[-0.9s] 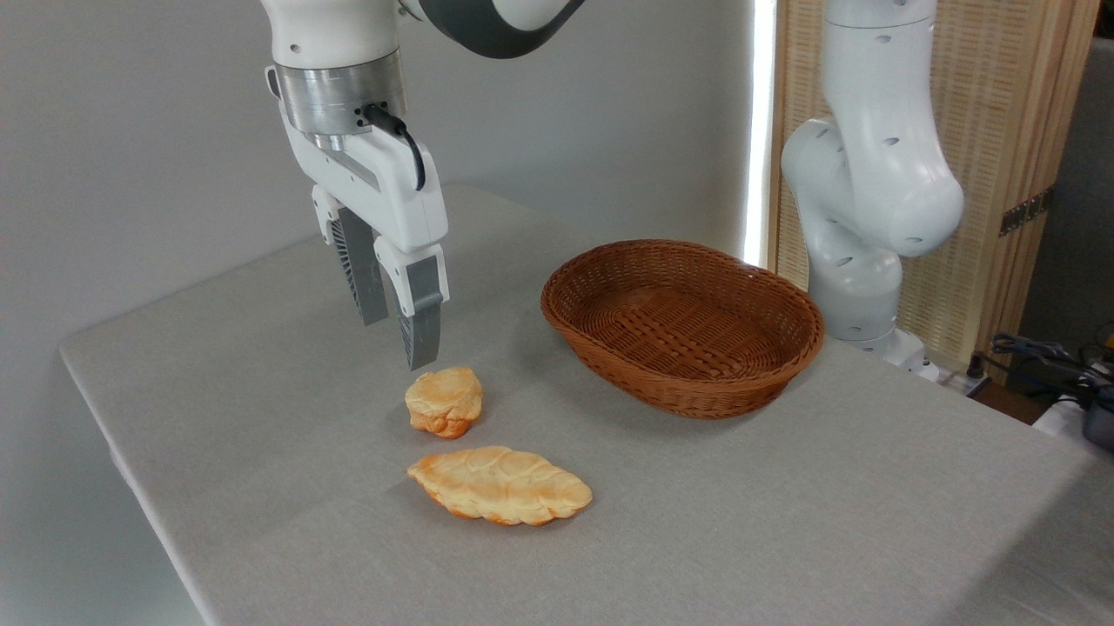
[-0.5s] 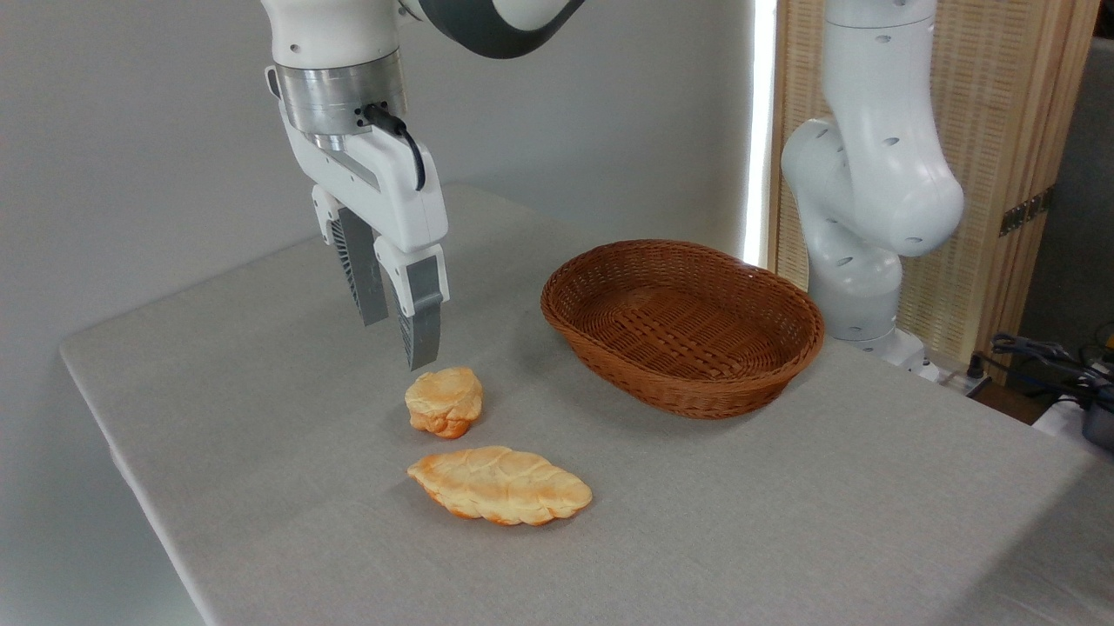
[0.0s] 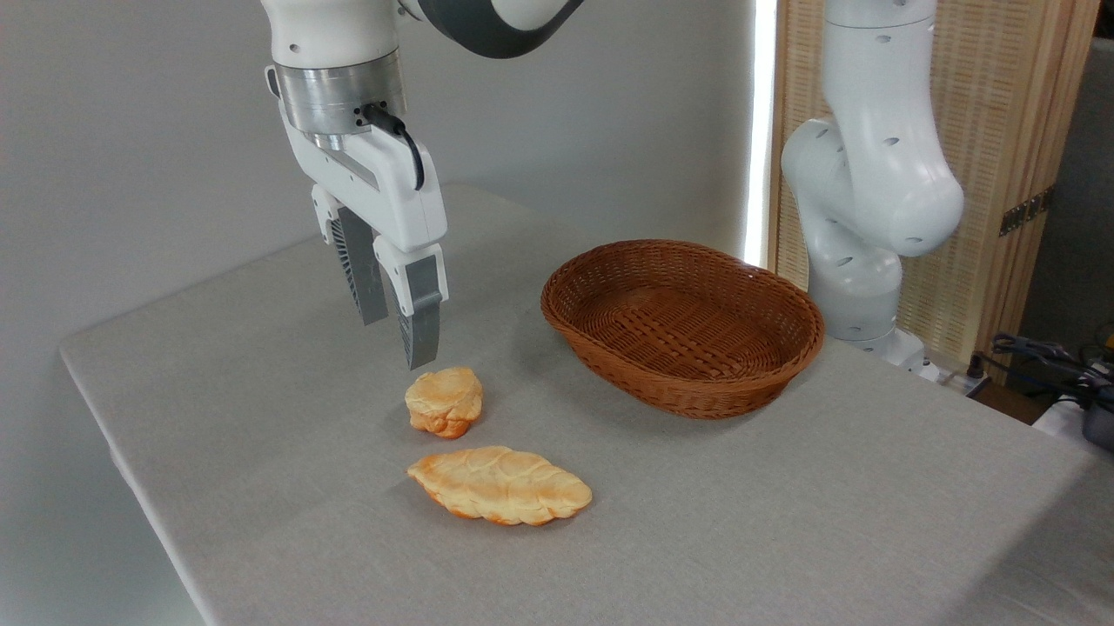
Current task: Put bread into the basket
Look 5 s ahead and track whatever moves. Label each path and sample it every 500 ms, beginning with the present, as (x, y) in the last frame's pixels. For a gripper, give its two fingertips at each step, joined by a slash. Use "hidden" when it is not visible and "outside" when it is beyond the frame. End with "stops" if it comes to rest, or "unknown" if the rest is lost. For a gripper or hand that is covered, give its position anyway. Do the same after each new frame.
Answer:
small round bread roll: (444, 402) (444, 402) (444, 402) (444, 402) (444, 402) (442, 402) (435, 386) (503, 278) (595, 277) (620, 309) (641, 313)
robot gripper: (420, 367)/(374, 322) (437, 369)/(396, 327) (456, 385)/(417, 345) (464, 412)/(430, 372) (461, 423)/(430, 383) (456, 416)/(437, 391) (447, 396)/(428, 372) (520, 285)/(491, 263) (611, 285)/(581, 264) (630, 296)/(594, 270) (592, 294)/(552, 259)

